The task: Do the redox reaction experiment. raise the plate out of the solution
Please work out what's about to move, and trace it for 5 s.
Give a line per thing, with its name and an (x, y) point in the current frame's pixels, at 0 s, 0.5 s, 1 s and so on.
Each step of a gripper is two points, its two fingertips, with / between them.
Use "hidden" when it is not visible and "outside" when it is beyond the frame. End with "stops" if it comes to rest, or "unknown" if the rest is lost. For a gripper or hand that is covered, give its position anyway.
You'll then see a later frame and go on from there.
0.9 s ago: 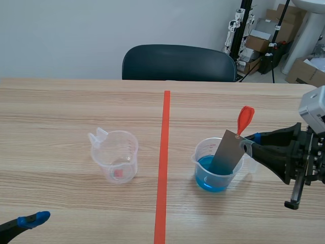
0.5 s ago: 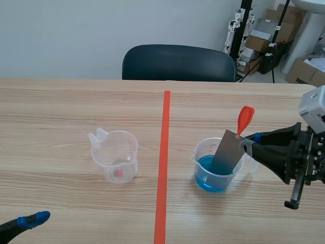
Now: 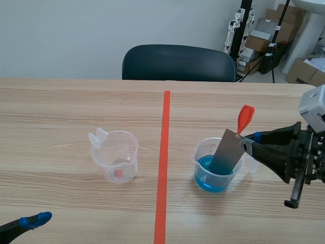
metal plate with orange tag: (226, 156) (228, 155) (226, 150) (229, 137) (235, 121) (239, 103) (242, 85) (237, 80) (241, 71) stops
robot's left gripper: (50, 224)/outside (49, 224)/outside (48, 224)/outside (49, 224)/outside outside outside (6, 77)/(6, 77) (47, 66)/(47, 66) (128, 84)/(128, 84) (169, 78)/(169, 78) (191, 90)/(191, 90)
robot's right gripper: (248, 139)/(248, 139) (249, 139)/(249, 139) (244, 132)/(244, 132) (247, 119)/(247, 119) (257, 100)/(257, 100) (262, 78)/(262, 78) (274, 49)/(274, 49) (266, 51)/(266, 51) (271, 37)/(271, 37) stops

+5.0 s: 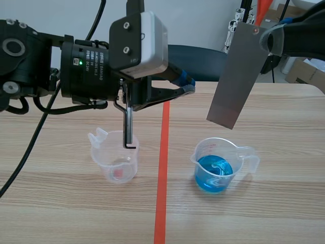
robot's left gripper: (191, 90)/(191, 90) (190, 92)/(190, 92) (189, 96)/(189, 96) (183, 109)/(183, 109) (178, 113)/(178, 113) stops

